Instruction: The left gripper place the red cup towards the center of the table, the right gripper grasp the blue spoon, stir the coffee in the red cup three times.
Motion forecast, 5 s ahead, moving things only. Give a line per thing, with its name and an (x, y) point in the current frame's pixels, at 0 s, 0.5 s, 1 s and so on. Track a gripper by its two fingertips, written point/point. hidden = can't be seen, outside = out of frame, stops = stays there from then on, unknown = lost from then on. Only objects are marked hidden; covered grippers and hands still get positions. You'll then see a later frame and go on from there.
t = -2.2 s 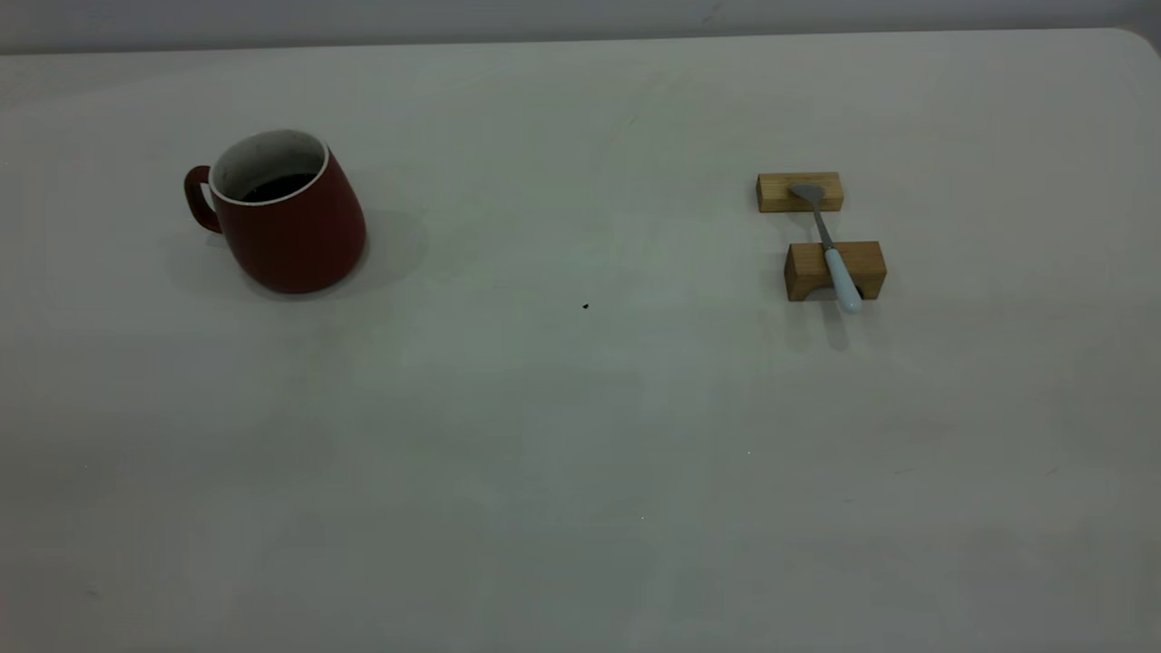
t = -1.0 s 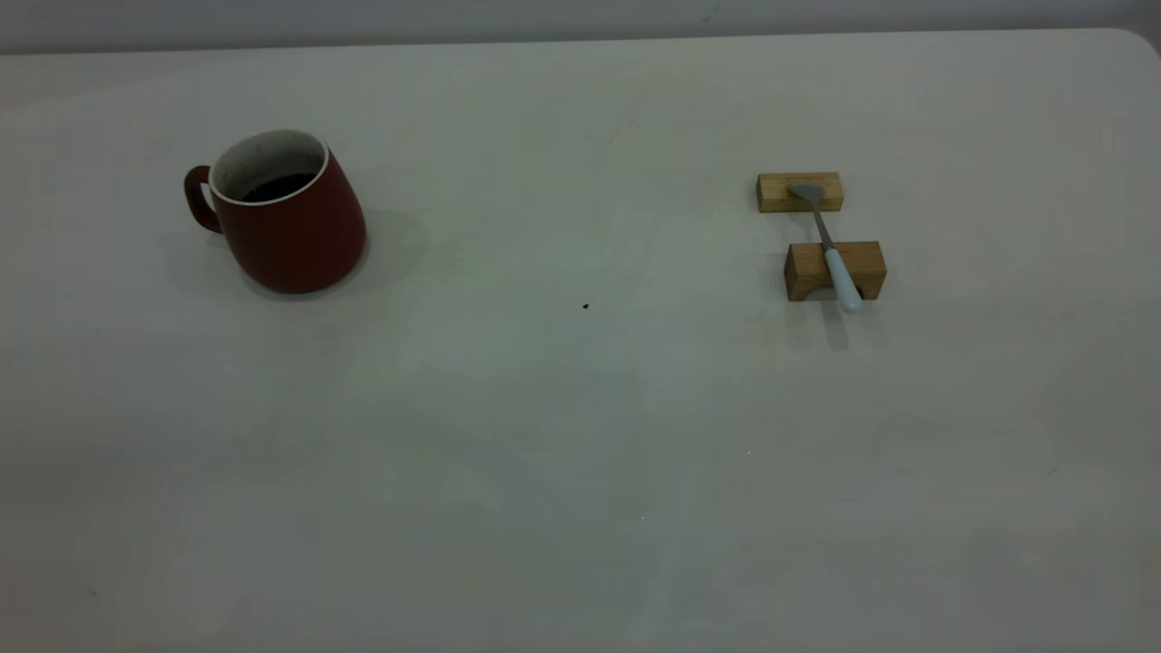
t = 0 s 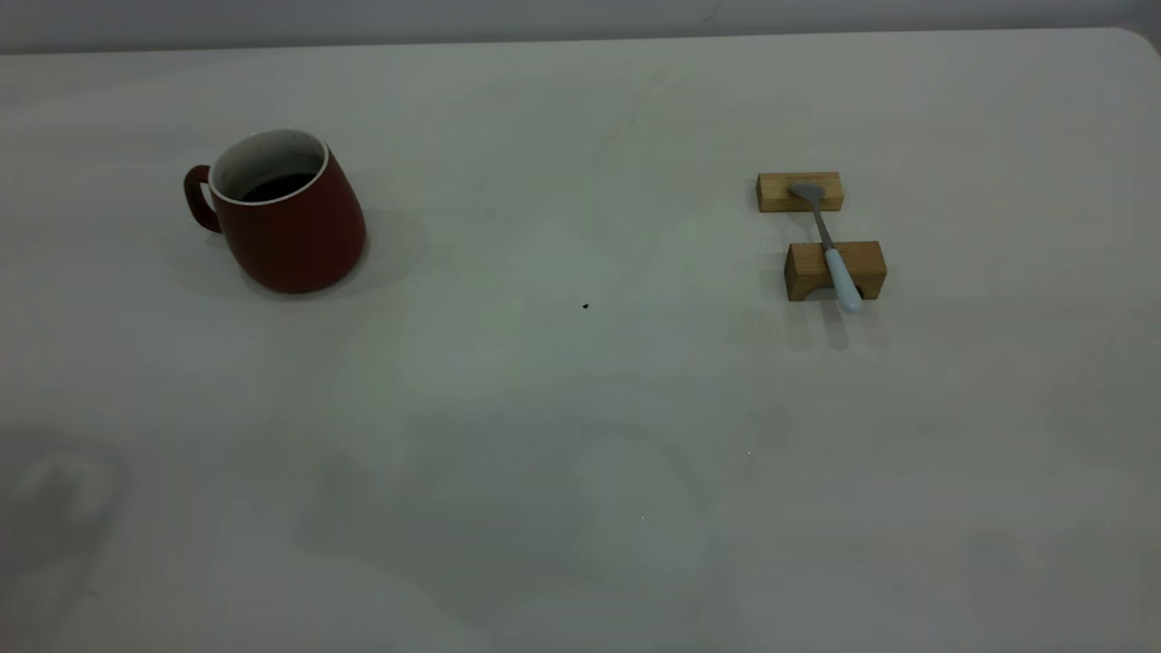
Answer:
red cup: (281, 210) (281, 210) (281, 210) (281, 210) (346, 205) (472, 192) (515, 190) stops
robot's left gripper: outside outside (6, 137)/(34, 178) (176, 168)/(176, 218) (275, 174)/(273, 224) (409, 164)/(411, 216) (460, 160)/(463, 215) outside/(455, 16) outside outside outside

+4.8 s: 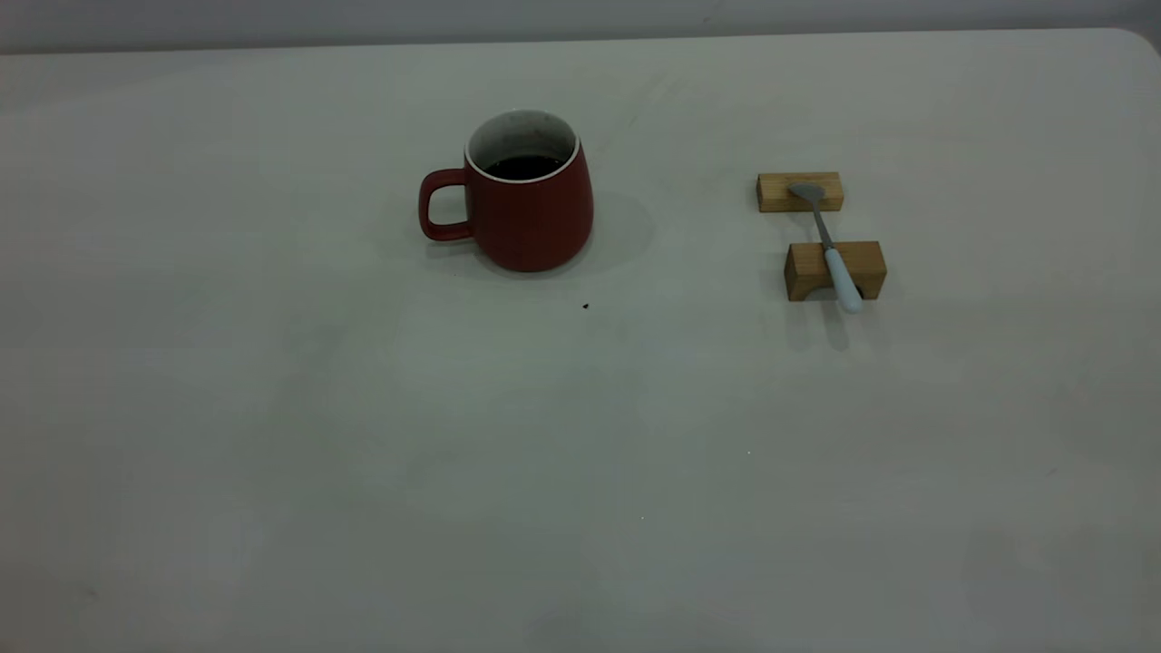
robot's right gripper: outside outside outside outside outside outside outside outside outside (890, 202)/(963, 214) (829, 259)/(898, 256)

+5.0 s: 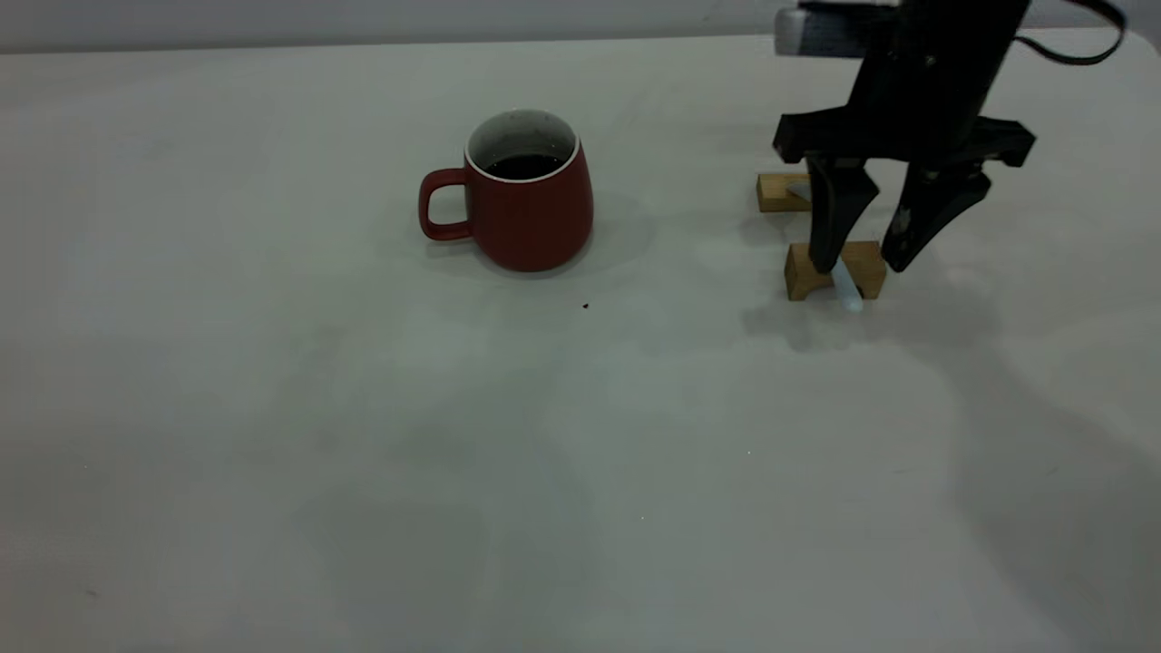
blue-handled spoon: (829, 247) (829, 247) (849, 242) (812, 189) (702, 98) hidden (564, 22) (541, 68) (517, 114) (508, 104) (499, 112)
robot's right gripper: (825, 260)/(894, 258) (812, 298)/(878, 296) (843, 320)/(876, 316) (851, 269)/(868, 269) (571, 90)/(586, 107) outside outside outside (468, 61)/(466, 73) (447, 40)/(446, 54) (442, 50)/(440, 63)

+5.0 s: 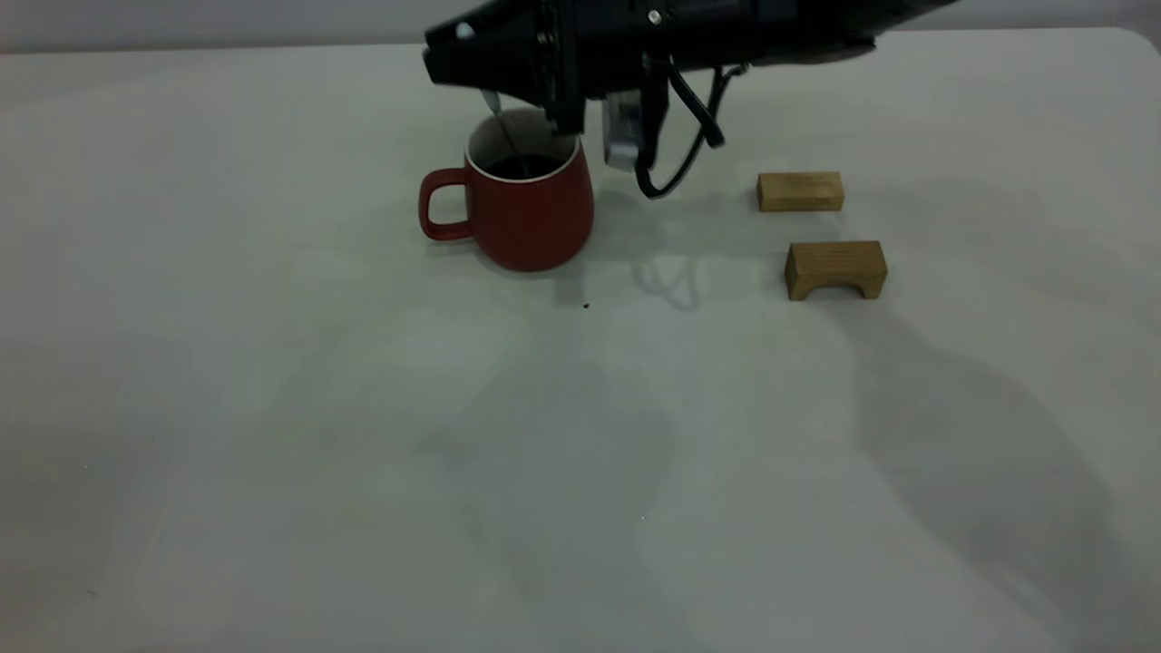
blue-handled spoon: (499, 112) (535, 114) (515, 100) (505, 98) (507, 146) (508, 185) stops
robot's right gripper: (442, 50)/(440, 63) (490, 57)/(488, 69) (460, 34)/(458, 46) (452, 34)/(450, 46) (460, 98)/(472, 144) (593, 75)/(671, 120) outside outside outside outside outside

